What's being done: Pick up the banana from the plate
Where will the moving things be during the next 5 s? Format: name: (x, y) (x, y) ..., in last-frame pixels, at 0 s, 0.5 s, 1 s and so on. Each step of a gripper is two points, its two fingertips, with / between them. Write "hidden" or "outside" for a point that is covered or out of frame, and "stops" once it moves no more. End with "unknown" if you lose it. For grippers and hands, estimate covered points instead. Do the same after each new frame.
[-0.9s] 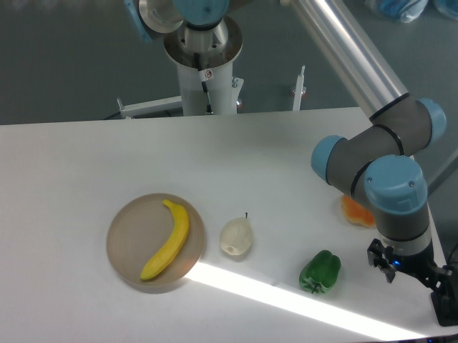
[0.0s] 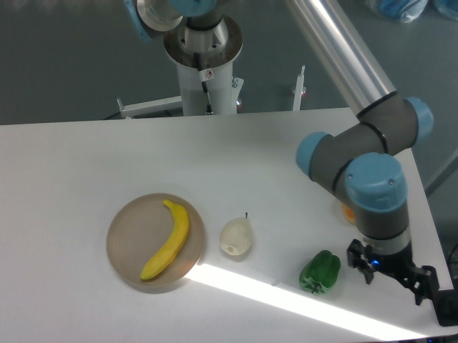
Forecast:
yellow banana: (171, 241) (171, 241) (171, 241) (171, 241) (171, 241) (171, 241) (170, 243) (169, 246) (174, 247) (222, 240) (277, 241)
gripper: (425, 302)/(378, 283) (370, 290)/(322, 274) (283, 239)/(238, 228) (232, 230)/(190, 221) (200, 230)/(162, 221) (192, 242)/(156, 233) (189, 247)/(153, 237) (179, 248)/(165, 244) (178, 248)/(165, 245) (226, 242)/(214, 238) (298, 242)/(285, 237)

